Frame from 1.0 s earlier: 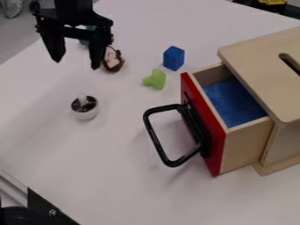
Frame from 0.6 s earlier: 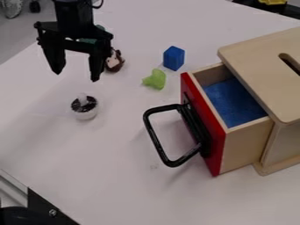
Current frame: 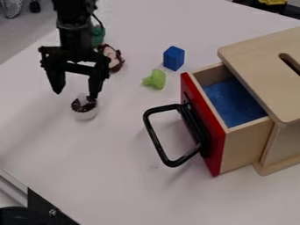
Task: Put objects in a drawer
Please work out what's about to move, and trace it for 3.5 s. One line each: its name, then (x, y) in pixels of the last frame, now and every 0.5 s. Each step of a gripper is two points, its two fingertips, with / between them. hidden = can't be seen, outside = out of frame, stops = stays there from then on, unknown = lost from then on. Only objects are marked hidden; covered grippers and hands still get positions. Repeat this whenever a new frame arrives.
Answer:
black and white toy mushroom: (84, 107) (83, 107) (78, 108) (86, 101) (138, 85) (196, 74) (206, 82) (214, 89)
black robot gripper: (58, 94)/(92, 100) (65, 103)/(90, 106) (72, 106)/(82, 107) (80, 100)/(91, 101) (131, 82)/(142, 84) (190, 70)/(201, 73) (200, 79)/(211, 82) (208, 86)/(219, 90)

